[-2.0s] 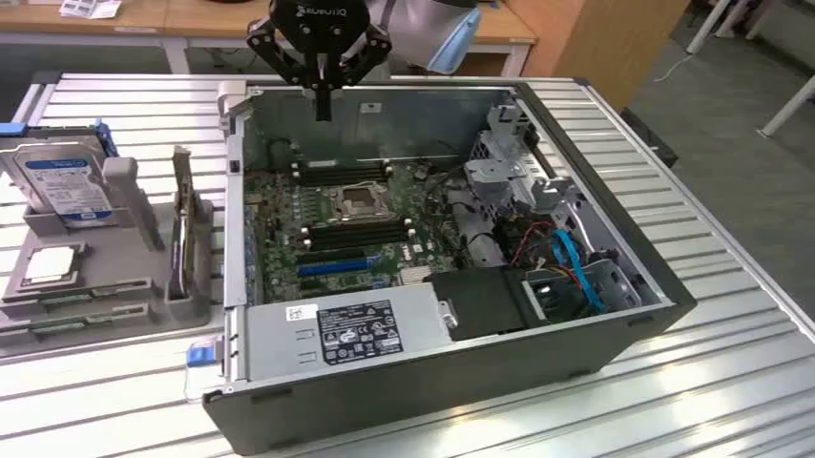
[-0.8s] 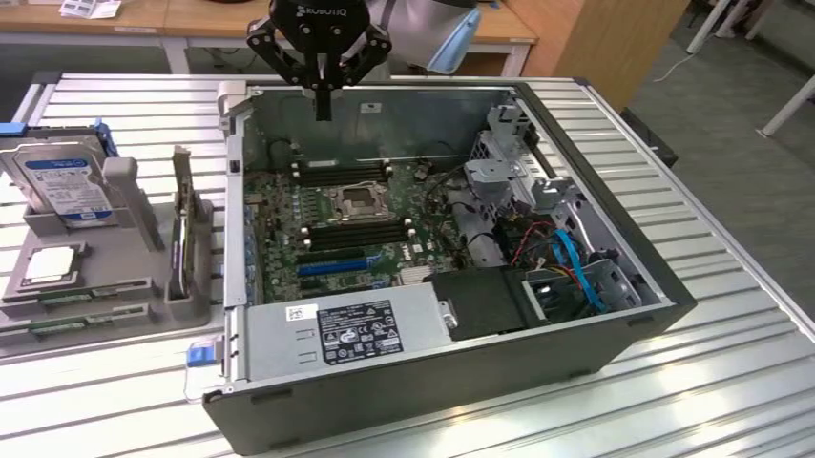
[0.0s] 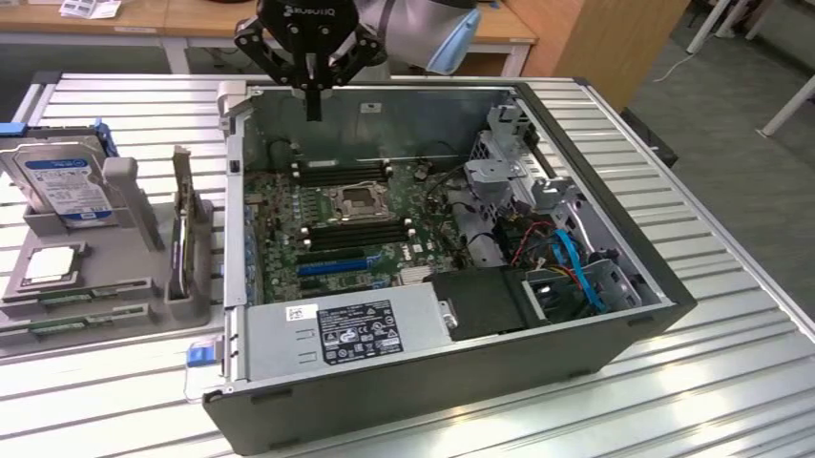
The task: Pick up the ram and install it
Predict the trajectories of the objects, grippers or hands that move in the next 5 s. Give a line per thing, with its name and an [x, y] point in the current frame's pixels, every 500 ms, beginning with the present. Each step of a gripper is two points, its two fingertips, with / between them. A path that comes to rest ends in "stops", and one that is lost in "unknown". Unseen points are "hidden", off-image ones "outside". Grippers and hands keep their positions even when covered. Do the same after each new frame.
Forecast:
gripper: [311, 115]/[311, 115] [303, 116]/[303, 116] [292, 116]/[292, 116] [280, 116]/[280, 116] [268, 117]/[268, 117] [258, 117]/[258, 117] [248, 117]/[248, 117] [240, 117]/[239, 117] [233, 118]/[233, 118] [224, 118]/[224, 118] [216, 118]/[216, 118]

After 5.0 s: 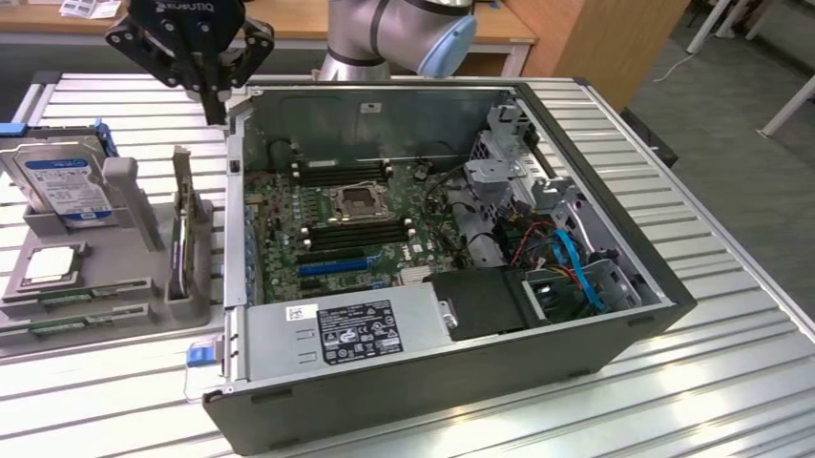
gripper: [216, 118]/[216, 118] [207, 119]/[207, 119] [196, 119]/[196, 119] [184, 120]/[184, 120] [174, 120]/[174, 120] [164, 121]/[164, 121] [152, 121]/[152, 121] [140, 122]/[140, 122] [128, 122]/[128, 122] [117, 122]/[116, 122] [105, 123]/[105, 123]

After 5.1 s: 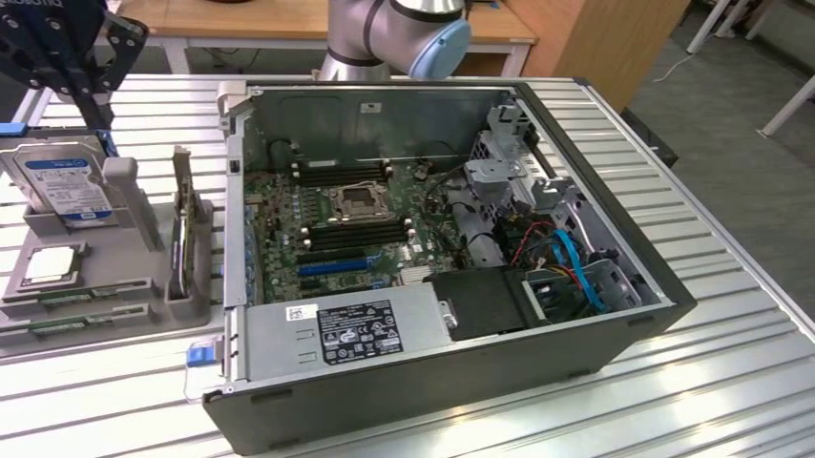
gripper: [103, 123]/[103, 123] [91, 123]/[91, 123] [80, 124]/[79, 124] [68, 124]/[68, 124] [61, 124]/[61, 124] [54, 125]/[54, 125] [46, 126]/[46, 126] [37, 127]/[37, 127] [29, 128]/[29, 128] [23, 128]/[22, 128] [19, 129]/[18, 129]

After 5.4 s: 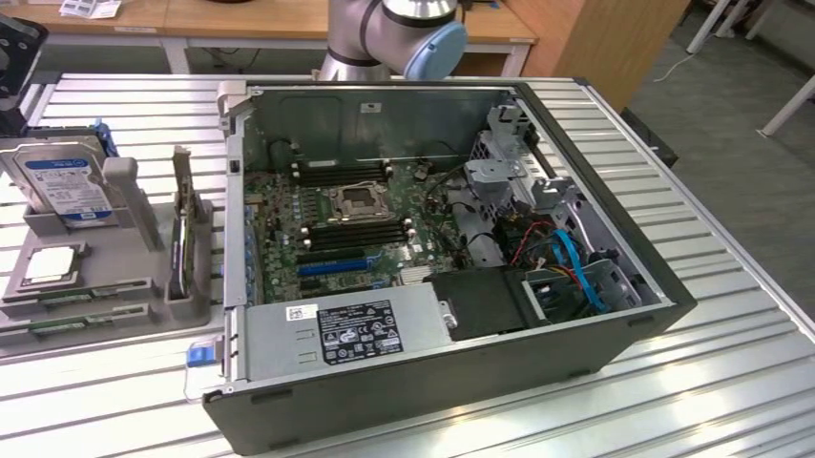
gripper: [18, 129]/[18, 129] [18, 129]/[18, 129] [18, 129]/[18, 129] [16, 133]/[16, 133] [13, 138]/[13, 138] [10, 143]/[10, 143] [7, 149]/[7, 149] [4, 154]/[4, 154] [2, 158]/[1, 158] stops

